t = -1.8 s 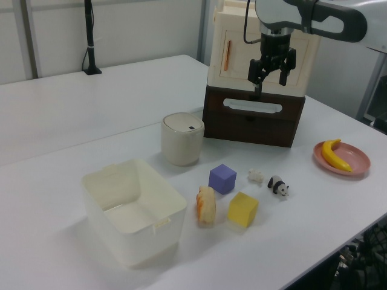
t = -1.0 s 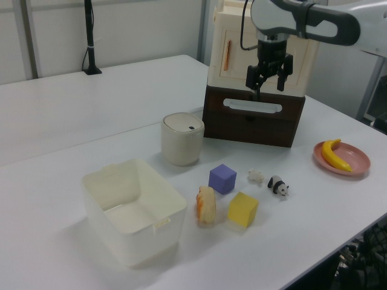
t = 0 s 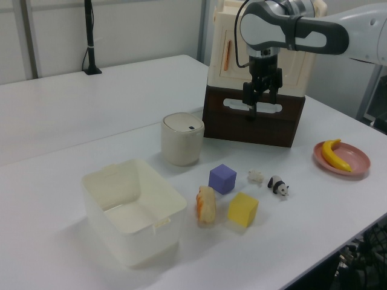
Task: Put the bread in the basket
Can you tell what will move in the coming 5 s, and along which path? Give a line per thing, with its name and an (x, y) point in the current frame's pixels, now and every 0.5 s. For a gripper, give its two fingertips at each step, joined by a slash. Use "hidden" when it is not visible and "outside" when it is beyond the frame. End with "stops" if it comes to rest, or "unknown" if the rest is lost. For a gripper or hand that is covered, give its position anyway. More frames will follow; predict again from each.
gripper: (273, 104)/(254, 116) (273, 103)/(255, 114) (273, 103)/(255, 114) (272, 102)/(254, 113) (257, 104)/(240, 117) (236, 124)/(221, 138) (220, 151)/(208, 169) (224, 169)/(215, 188) (226, 169)/(224, 188) (224, 176)/(226, 195) (212, 183)/(218, 202)

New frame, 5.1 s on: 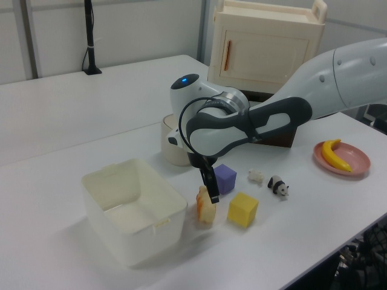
bread roll: (206, 205) (206, 205) (205, 206) (195, 206) (192, 207) stops
gripper: (208, 182)/(215, 202) (201, 182)/(211, 202) (195, 185)/(209, 203) (193, 177)/(190, 200) (202, 167)/(192, 188) (211, 176)/(190, 191) (216, 180)/(194, 192) (216, 185)/(195, 196) (208, 185)/(192, 200) (196, 177)/(202, 197) (190, 183)/(204, 200)

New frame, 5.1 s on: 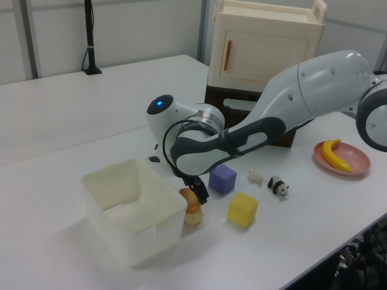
bread roll: (190, 207) (186, 207) (181, 207) (185, 193) (202, 146) (196, 128) (164, 150) (147, 177) (143, 207) (140, 217) (139, 218)
gripper: (189, 185)/(203, 203) (183, 187)/(198, 204) (186, 197)/(190, 201) (188, 194)/(190, 196) (220, 139)/(221, 140) (215, 125)/(214, 127) (182, 152)/(180, 154) (169, 181)/(167, 184) (165, 183)/(162, 187) (171, 174)/(154, 195) (174, 168)/(156, 189)

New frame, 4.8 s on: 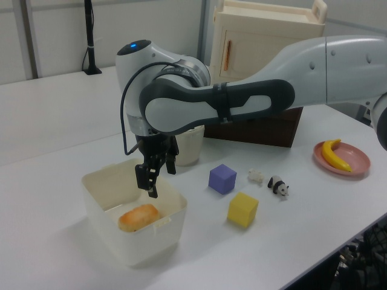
gripper: (171, 174)/(154, 195) (205, 118)/(184, 133) (298, 69)/(273, 78) (309, 73)/(283, 80) (314, 74)/(289, 79) (307, 74)/(282, 80) (294, 79)/(268, 86) (278, 85)/(252, 91) (279, 84)/(252, 91) (278, 85)/(251, 92) (274, 86)/(249, 88)

